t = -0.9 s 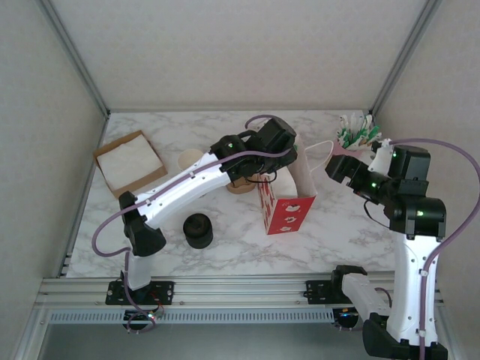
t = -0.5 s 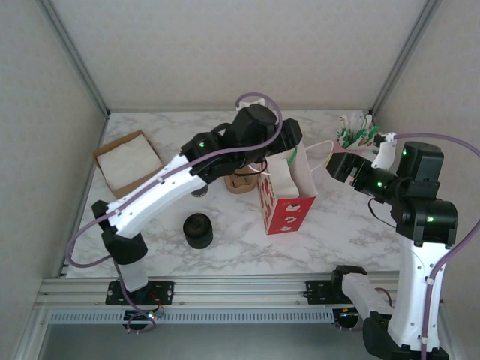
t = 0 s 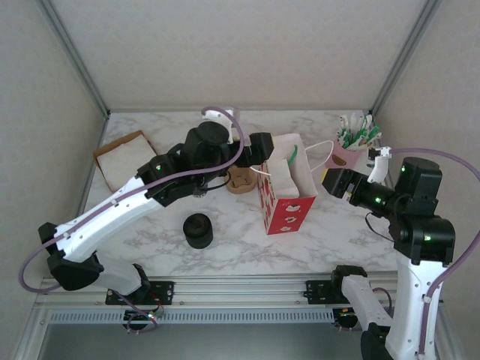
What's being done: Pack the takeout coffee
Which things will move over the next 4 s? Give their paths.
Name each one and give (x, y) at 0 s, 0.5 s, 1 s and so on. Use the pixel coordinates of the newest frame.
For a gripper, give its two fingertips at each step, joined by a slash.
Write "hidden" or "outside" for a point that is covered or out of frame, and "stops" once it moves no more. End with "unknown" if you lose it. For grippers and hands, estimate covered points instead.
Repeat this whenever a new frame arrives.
robot's left gripper: (238, 139)/(268, 137) (207, 135)/(235, 132) (141, 133)/(169, 121) (118, 150)/(142, 133) (112, 167)/(136, 151) (108, 179)/(134, 166) (116, 185)/(141, 175) (118, 179)/(143, 170) (121, 178)/(146, 170)
robot's right gripper: (323, 173)/(339, 179) (326, 169)/(349, 177) (341, 157)/(367, 170) (344, 152)/(370, 166) (357, 160)/(383, 175) (352, 168)/(377, 181) (341, 180)/(365, 192) (320, 178)/(345, 183) (315, 175)/(340, 178)

